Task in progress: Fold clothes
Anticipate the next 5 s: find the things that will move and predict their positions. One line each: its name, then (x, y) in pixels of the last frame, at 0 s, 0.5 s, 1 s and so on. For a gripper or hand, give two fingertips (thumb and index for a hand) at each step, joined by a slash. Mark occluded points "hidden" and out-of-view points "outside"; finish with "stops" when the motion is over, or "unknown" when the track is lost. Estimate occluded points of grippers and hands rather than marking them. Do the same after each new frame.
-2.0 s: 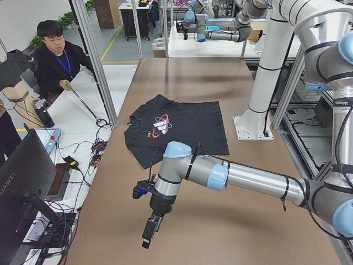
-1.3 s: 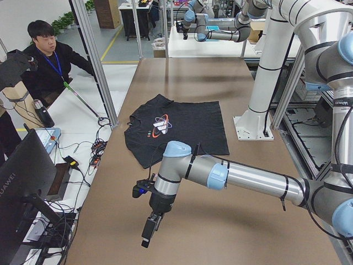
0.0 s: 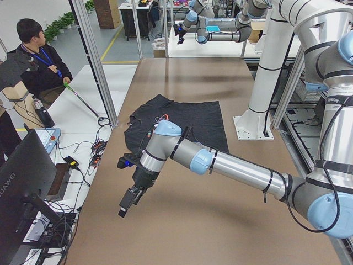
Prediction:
left gripper: (121, 216)/(124, 210) (117, 204)/(118, 198) (114, 191)/(113, 186) (127, 180)/(126, 177) (139, 171)/(137, 169) (144, 170)/(141, 167) (144, 168)/(141, 166) (144, 166)/(142, 165) (147, 158)/(146, 157) (152, 146)/(151, 144) (158, 133)/(157, 132)
right gripper: (180, 44)/(178, 44) (173, 53)/(171, 52) (167, 61)/(165, 60) (166, 72)/(165, 71) (166, 82)/(164, 81) stops
hand on the left: (56, 68)/(57, 71) (57, 68)/(57, 71) (57, 68)/(58, 71) (54, 68)/(56, 70) (51, 67)/(53, 69) (45, 63)/(47, 65) stops
hand on the right: (66, 79)/(64, 82) (63, 75)/(60, 78) (59, 71)/(57, 73) (58, 71)/(55, 73) (57, 72)/(55, 75) (64, 78)/(61, 82) stops

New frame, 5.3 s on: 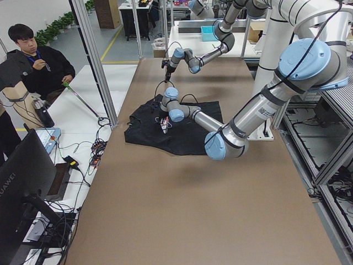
left gripper: (161, 126)/(161, 125) (160, 127)/(158, 125) (159, 128)/(156, 125) (158, 129)/(156, 126) (159, 130)/(156, 127) (159, 131)/(156, 128) (157, 131)/(155, 128) (156, 131)/(154, 129) (155, 132)/(153, 129) (156, 130)/(154, 128) (163, 130)/(160, 127)
right gripper: (167, 83)/(165, 82) (164, 86)/(162, 85) (161, 90)/(159, 89) (160, 93)/(158, 91) (160, 94)/(158, 93) (160, 95)/(159, 95) (157, 94)/(156, 94) (159, 101)/(157, 100) (162, 110)/(161, 109) (165, 108)/(164, 107) (172, 104)/(169, 103)

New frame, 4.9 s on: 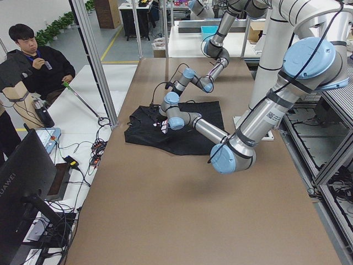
left gripper: (158, 129)/(155, 126) (186, 135)/(183, 132) (215, 141)/(211, 140) (224, 149)/(220, 147) (231, 156)/(226, 154) (232, 157)/(229, 155) (231, 156)/(229, 154) stops
right gripper: (168, 105)/(166, 103) (187, 102)/(185, 101) (206, 102)/(203, 100) (210, 100)/(208, 100) (213, 99)/(210, 99) (213, 99)/(211, 98) (213, 99)/(211, 98) (213, 99)/(211, 98) (214, 99)/(212, 98) (216, 100)/(214, 100) (217, 101)/(216, 101)

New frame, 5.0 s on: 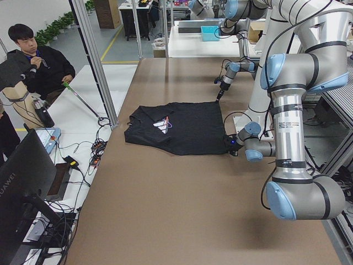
black printed T-shirt: (178, 128) (177, 128) (177, 127) (177, 126) (181, 125) (186, 123) (189, 123) (189, 125) (189, 127) (188, 128) (186, 128)
left gripper: (230, 153)/(229, 152) (228, 148)/(226, 146) (225, 142)/(224, 140) (223, 135)/(222, 134) (224, 128)/(223, 127) (225, 121)/(224, 120) (220, 119)/(219, 118) (208, 124)/(207, 123) (195, 129)/(194, 128) (183, 134)/(182, 133) (171, 139)/(169, 138)
right gripper: (217, 102)/(216, 101) (216, 99)/(215, 98) (215, 96)/(214, 95) (215, 93)/(214, 92) (222, 88)/(221, 88) (229, 83)/(228, 83) (227, 81)/(225, 81) (215, 83)/(214, 83) (204, 84)/(203, 84) (193, 89)/(192, 89) (183, 94)/(182, 93)
hand on the left: (40, 59)/(42, 60) (42, 60)/(44, 62) (44, 62)/(46, 63) (45, 63)/(48, 65) (43, 62)/(46, 63) (42, 61)/(44, 62) (41, 60)/(43, 61) (41, 60)/(43, 62) (41, 60)/(44, 62) stops

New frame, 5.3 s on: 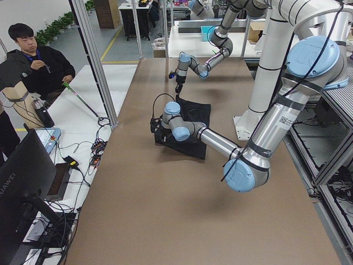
black printed T-shirt: (185, 129) (185, 129) (185, 130) (185, 130) (185, 130) (185, 130) (185, 130) (184, 130) (182, 130) (177, 130) (172, 131)
left gripper: (164, 142)/(163, 141) (164, 145)/(162, 144) (164, 149)/(161, 146) (180, 161)/(178, 158) (189, 162)/(187, 159) (198, 162)/(196, 160) (198, 162)/(196, 160) (197, 162)/(196, 160) (188, 161)/(187, 159) (161, 159)/(160, 158) (146, 153)/(145, 152)

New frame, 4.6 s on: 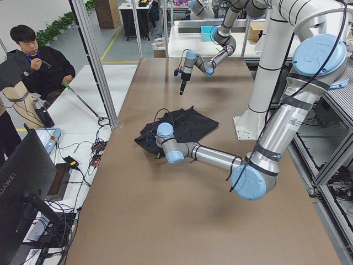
black printed T-shirt: (176, 130) (171, 131) (166, 132) (163, 132) (163, 132) (163, 132) (165, 131) (167, 130) (169, 129) (172, 129) (174, 128)
left gripper: (158, 158)/(157, 157) (145, 153)/(143, 151) (131, 147)/(129, 145) (123, 144)/(121, 141) (123, 145)/(121, 142) (124, 146)/(122, 143) (124, 146)/(122, 144) stops
right gripper: (181, 95)/(180, 94) (182, 97)/(180, 96) (182, 100)/(180, 98) (183, 103)/(181, 102) (185, 108)/(183, 107) (187, 113)/(185, 113) (190, 114)/(189, 114) (194, 113)/(193, 113) (196, 112)/(195, 111) (194, 109)/(193, 108) (192, 107)/(190, 106)

